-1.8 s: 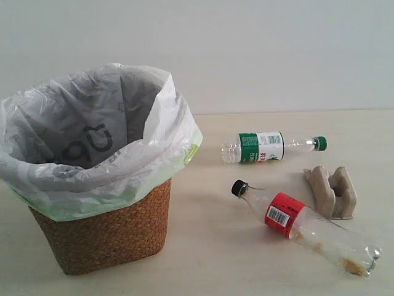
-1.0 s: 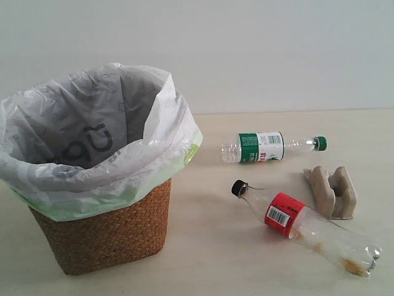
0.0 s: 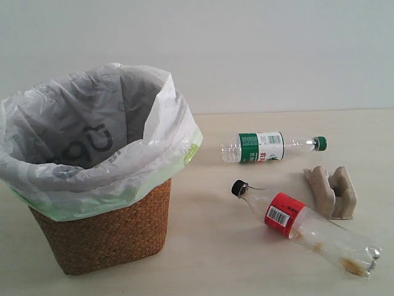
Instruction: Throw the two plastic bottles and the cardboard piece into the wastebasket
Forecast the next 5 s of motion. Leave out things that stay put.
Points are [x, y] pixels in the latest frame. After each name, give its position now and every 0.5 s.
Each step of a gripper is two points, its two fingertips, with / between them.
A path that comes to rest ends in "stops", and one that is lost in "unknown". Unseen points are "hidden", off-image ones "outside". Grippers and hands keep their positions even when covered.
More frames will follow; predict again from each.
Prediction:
clear bottle with red label: [308, 229] [308, 229] [308, 229] [308, 229] [308, 229] [308, 229] [308, 229] [301, 229] [288, 199] [289, 115] [297, 32]
robot's right gripper: outside outside outside [360, 182]/[360, 182] [350, 176]/[351, 176] [318, 212]/[349, 198] [323, 241]/[342, 213] [301, 261]/[318, 232] [289, 260]/[307, 244] [266, 130]/[292, 122] [282, 38]/[313, 38]

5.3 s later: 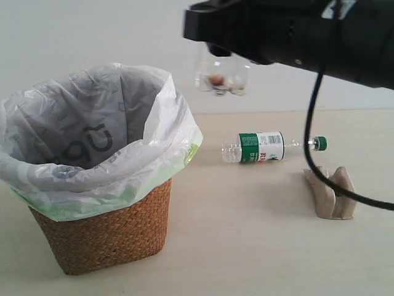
clear bottle with red label: [225, 25] [226, 22] [377, 43] [190, 45] [112, 89] [106, 151] stops
robot's right gripper: [185, 12]/[220, 13] outside [346, 53]/[376, 54] [128, 5]/[163, 7] [231, 12]/[275, 15] [375, 86]/outside [316, 167]/[356, 164] [315, 171]/[352, 173] [308, 176]/[344, 177] [310, 174]/[346, 174] [323, 174]/[360, 173]

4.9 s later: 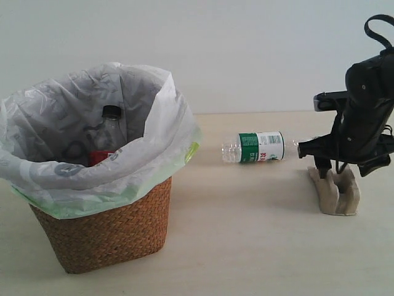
beige molded cardboard piece: [336, 191] [335, 191] [334, 191] [350, 147] [249, 80] [145, 14] [295, 36] [130, 73] hidden hidden hidden
robot's right gripper: [323, 174]/[360, 173] [321, 175]/[352, 174] [327, 174]/[345, 174] [343, 132]/[362, 130] [273, 82]/[292, 84] outside [294, 16]/[316, 18] outside [302, 21]/[362, 1] [297, 105]/[345, 84] [282, 106]/[294, 97]

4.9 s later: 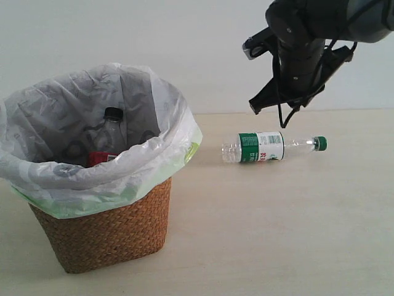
clear bottle with green label: [272, 147] [272, 147] [272, 147] [271, 146] [278, 154] [266, 163] [276, 51] [269, 62] [275, 38] [133, 18] [164, 23]
robot's right gripper: [295, 107]/[300, 103] [260, 131]/[277, 109] [251, 153]/[261, 130] [248, 155]/[255, 131] [254, 163]/[262, 139] [242, 174]/[252, 154] [249, 49]/[277, 35] [242, 44]/[274, 38] outside outside outside

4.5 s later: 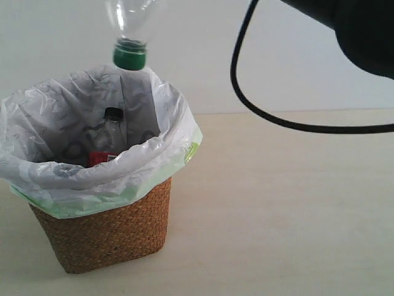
clear bottle with green label: [133, 18] [164, 23] [195, 28] [237, 31] [295, 32] [221, 27] [109, 73] [93, 154] [108, 160] [117, 163] [117, 163]
robot's right gripper: outside outside outside outside outside outside outside outside [300, 106]/[301, 106] [259, 126]/[259, 126] [334, 151]/[334, 151]

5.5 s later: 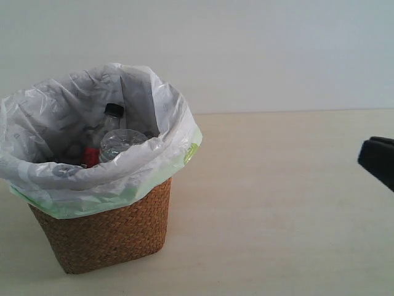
robot's right gripper: [364, 152]/[364, 152] outside outside outside outside outside stops

